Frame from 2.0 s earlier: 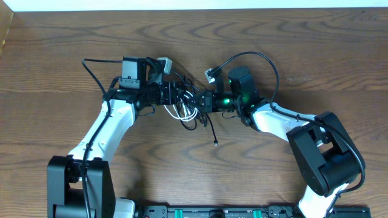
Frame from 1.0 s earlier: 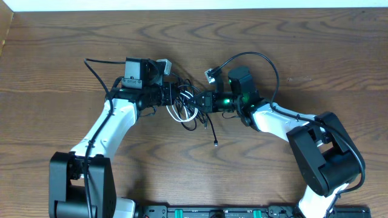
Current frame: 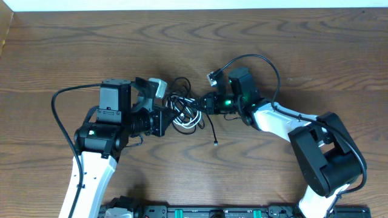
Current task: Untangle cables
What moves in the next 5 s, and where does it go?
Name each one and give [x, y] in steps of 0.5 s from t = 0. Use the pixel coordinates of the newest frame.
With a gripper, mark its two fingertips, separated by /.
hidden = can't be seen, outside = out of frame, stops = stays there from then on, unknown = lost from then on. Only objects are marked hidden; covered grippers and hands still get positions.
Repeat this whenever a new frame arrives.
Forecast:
black cable: [184, 107] [181, 104] [179, 102] [184, 103] [184, 103] [184, 111] [185, 118] [185, 121] [184, 115] stops
white cable: [185, 112] [186, 106] [186, 101] [186, 102] [189, 102] [191, 110] [193, 117] [193, 121] [189, 120] [186, 123] [185, 126]
robot's left gripper: [176, 114]/[177, 114] [188, 118]/[188, 119] [161, 120]/[162, 120] [162, 100]/[163, 100] [175, 102]/[176, 102] [172, 128]/[173, 128] [177, 136]/[178, 135] [179, 137]/[180, 137] [166, 134]/[167, 134] [166, 126]/[167, 125] [166, 125]/[168, 124]
robot's right gripper: [194, 105]/[194, 105] [198, 105]/[198, 105] [200, 97]/[201, 97] [204, 90]/[213, 94] [212, 78]/[224, 82] [215, 86]/[229, 89] [203, 82]/[218, 82] [188, 87]/[200, 84] [200, 73]/[200, 73] [211, 65]/[211, 65] [207, 75]/[207, 75]

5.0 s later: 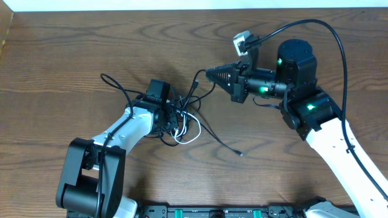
black cable: [186, 114] [196, 120] [196, 120] [196, 119] [198, 116] [201, 112] [192, 111] [168, 111] [166, 108] [171, 109] [172, 109]
white cable: [185, 127] [189, 123] [189, 123] [189, 123] [187, 123] [187, 119] [180, 117] [156, 113] [153, 110] [160, 110] [162, 111]
robot's left gripper: [166, 125]/[168, 124] [164, 124]/[166, 123] [163, 123]/[165, 123] [163, 123]/[165, 123] [163, 124]/[165, 123] [164, 118]/[167, 117] [161, 108]/[163, 107] [130, 114]/[131, 112] [130, 119]/[133, 116] [140, 116]/[143, 115] [143, 116]/[146, 114]
robot's right gripper: [208, 74]/[208, 74] [246, 62]/[246, 62] [237, 74]/[253, 74] [219, 100]/[226, 100] [231, 89]/[231, 89] [239, 89]/[239, 89] [241, 100]/[241, 100] [255, 98]/[255, 98] [239, 107]/[242, 106] [201, 104]/[201, 104] [207, 108]/[207, 108]

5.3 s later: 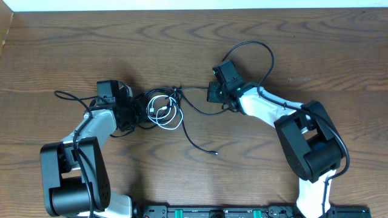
black cable: [173, 109] [172, 108] [173, 107] [184, 105] [200, 102] [218, 95] [221, 92] [223, 92] stops
white cable: [164, 111] [165, 111] [167, 110] [176, 109] [187, 107] [209, 105] [215, 104] [217, 103] [220, 103] stops
robot's left gripper: [143, 116]/[146, 114] [143, 116]/[146, 114] [143, 116]/[146, 115] [148, 117]/[150, 116] [146, 117]/[148, 116] [120, 123]/[121, 122] [113, 123]/[115, 119] [134, 119]/[150, 108] [186, 105]/[207, 107] [207, 102]/[226, 107] [208, 109]/[219, 112]
robot's right gripper: [214, 93]/[214, 93] [188, 97]/[188, 97] [205, 78]/[205, 78] [256, 67]/[256, 67] [304, 72]/[304, 72] [315, 80]/[315, 80] [317, 79]/[318, 81] [313, 82]/[325, 95] [279, 89]/[301, 104] stops

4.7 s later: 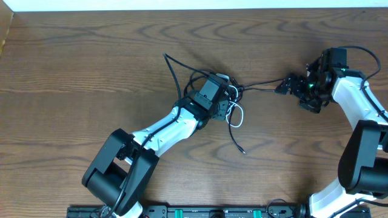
black cable: [224, 93] [224, 93] [224, 93] [224, 93] [223, 93] [221, 94] [212, 104] [207, 111] [209, 113] [215, 113] [209, 115]
white cable: [222, 104] [221, 104] [221, 104] [221, 104] [233, 111] [228, 108] [212, 111] [206, 115] [210, 118] [213, 114] [207, 121]
robot's left gripper: [213, 101]/[224, 103] [204, 113]/[214, 117] [197, 111]/[207, 116] [209, 105]/[220, 110] [214, 109]/[228, 116] [220, 114]/[221, 114] [203, 108]/[204, 109] [204, 113]/[205, 113] [209, 116]/[210, 116] [209, 110]/[210, 110] [201, 112]/[202, 112]
robot's right gripper: [277, 90]/[299, 103] [277, 90]/[299, 103] [277, 90]/[299, 103] [277, 89]/[299, 103] [277, 90]/[299, 103] [277, 89]/[299, 103] [277, 90]/[299, 103] [277, 90]/[299, 103] [277, 90]/[299, 103] [275, 87]/[296, 101] [253, 100]/[270, 107]

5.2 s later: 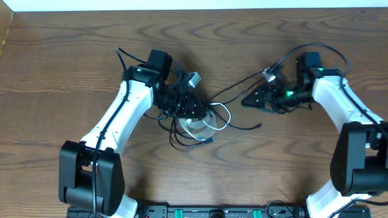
black cable: [206, 115] [204, 122] [204, 122] [204, 123] [204, 125] [208, 125] [211, 125] stops
white cable: [205, 123] [210, 130] [209, 131] [208, 128] [205, 121] [219, 118] [233, 115] [233, 122] [226, 137] stops
robot's left gripper: [199, 115]/[204, 115] [189, 115]/[194, 115] [183, 117]/[189, 117] [183, 125]/[188, 124] [181, 127]/[186, 126] stops
robot's right gripper: [242, 103]/[255, 107] [220, 113]/[230, 114] [208, 122]/[217, 122] [207, 121]/[207, 121] [208, 94]/[208, 94] [251, 79]/[251, 79] [291, 76]/[291, 76] [264, 97]/[274, 96] [236, 115]/[257, 112] [223, 134]/[234, 132] [219, 139]/[227, 137]

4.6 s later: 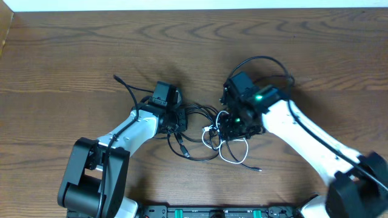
robot's right gripper: [221, 137]/[232, 135] [218, 138]/[226, 136] [223, 132]/[223, 132] [240, 117]/[240, 117] [233, 119]/[242, 117] [209, 111]/[215, 110] [209, 119]/[216, 118] [212, 122]/[221, 121] [212, 120]/[221, 119] [215, 124]/[223, 124] [216, 120]/[221, 120]

